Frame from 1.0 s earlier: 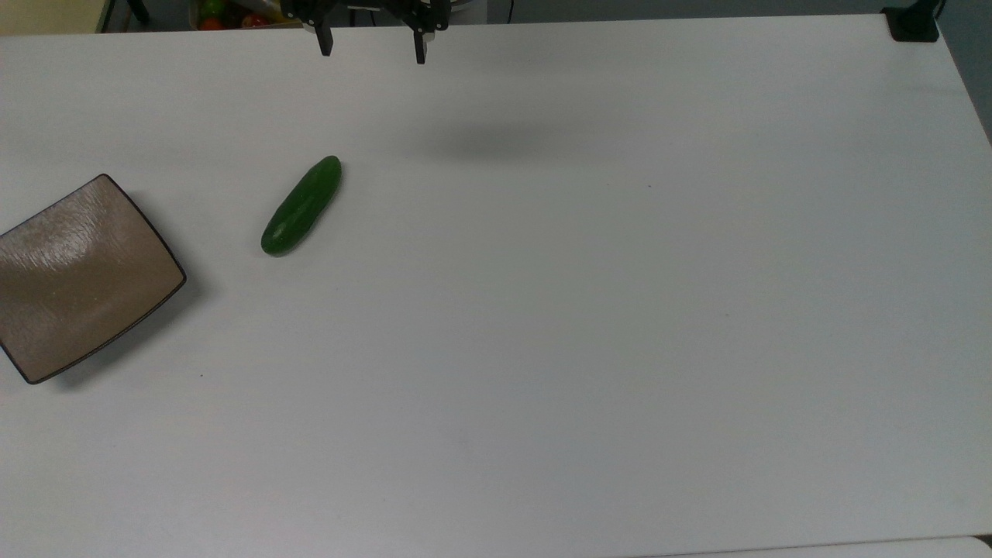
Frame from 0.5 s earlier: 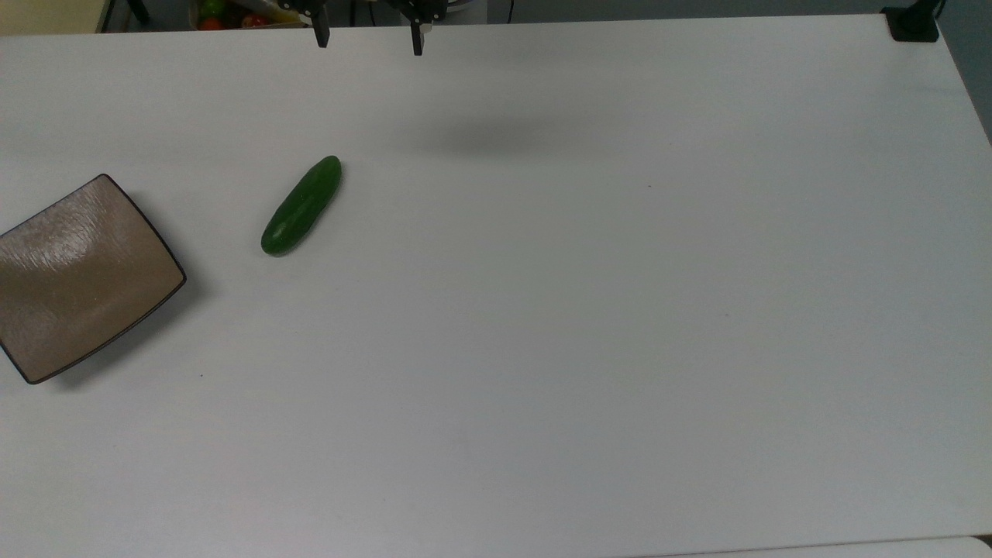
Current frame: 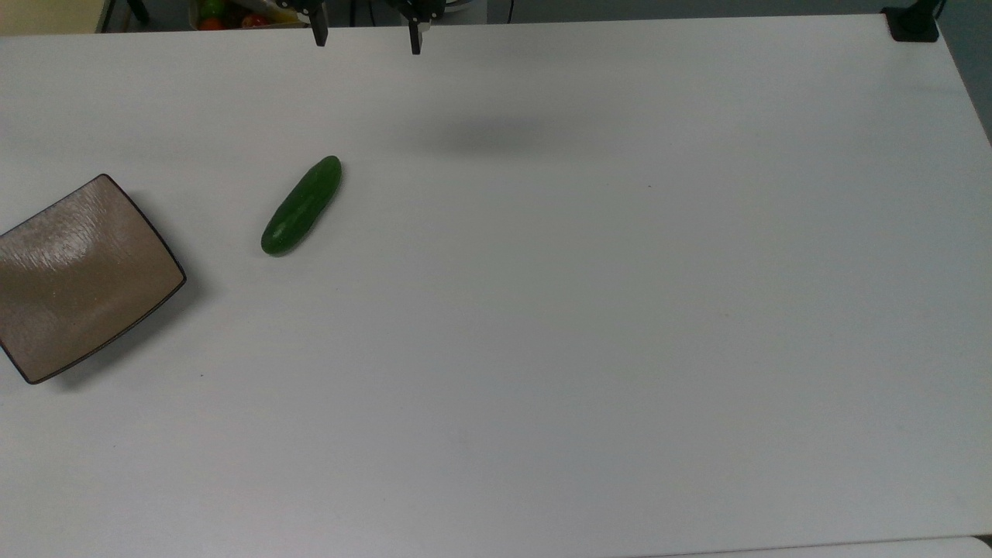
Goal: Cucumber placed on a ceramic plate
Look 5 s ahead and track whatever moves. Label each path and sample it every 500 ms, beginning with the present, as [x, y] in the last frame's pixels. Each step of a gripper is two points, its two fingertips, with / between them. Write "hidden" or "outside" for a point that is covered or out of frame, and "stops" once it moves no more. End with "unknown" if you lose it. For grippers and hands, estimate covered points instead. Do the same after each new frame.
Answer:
green cucumber: [302, 206] [302, 206] [302, 206] [302, 206] [302, 206] [302, 206] [302, 206] [299, 207] [274, 215] [198, 213] [99, 222]
gripper: [325, 44]/[411, 52] [307, 25]/[393, 35] [279, 23]/[363, 37] [250, 55]/[328, 72] [241, 114]/[307, 135] [265, 148]/[325, 171] [271, 179]/[327, 204] [289, 197]/[315, 210] [275, 204]/[302, 217] [208, 208]/[234, 224] [97, 210]/[116, 229]

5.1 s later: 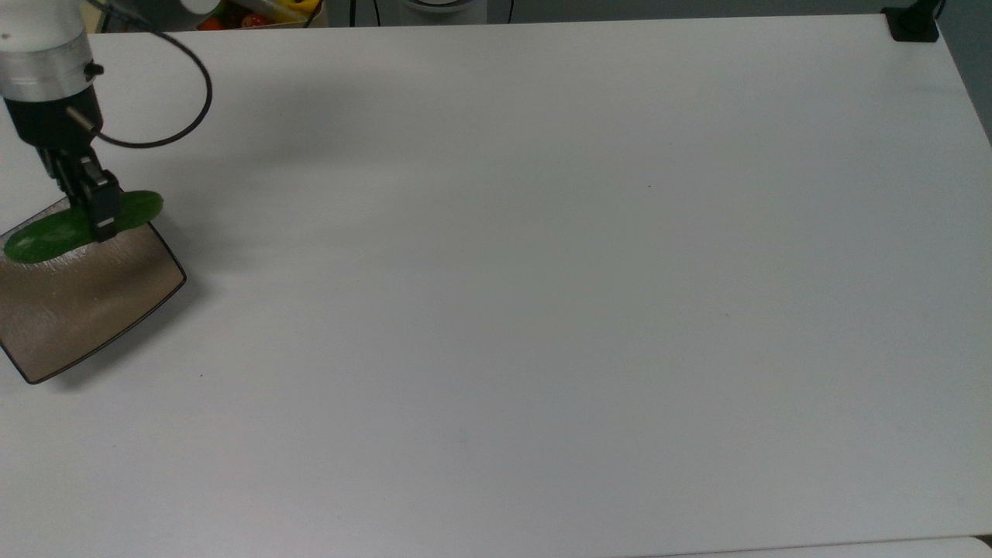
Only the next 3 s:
green cucumber: [82, 226] [88, 285] [92, 291] [85, 283] stops
gripper: [88, 216]/[106, 236] [62, 223]/[92, 259] [60, 219]/[96, 260] [120, 161]/[170, 198] [262, 82]/[335, 106] [345, 56]/[425, 69] [341, 63]/[421, 75]

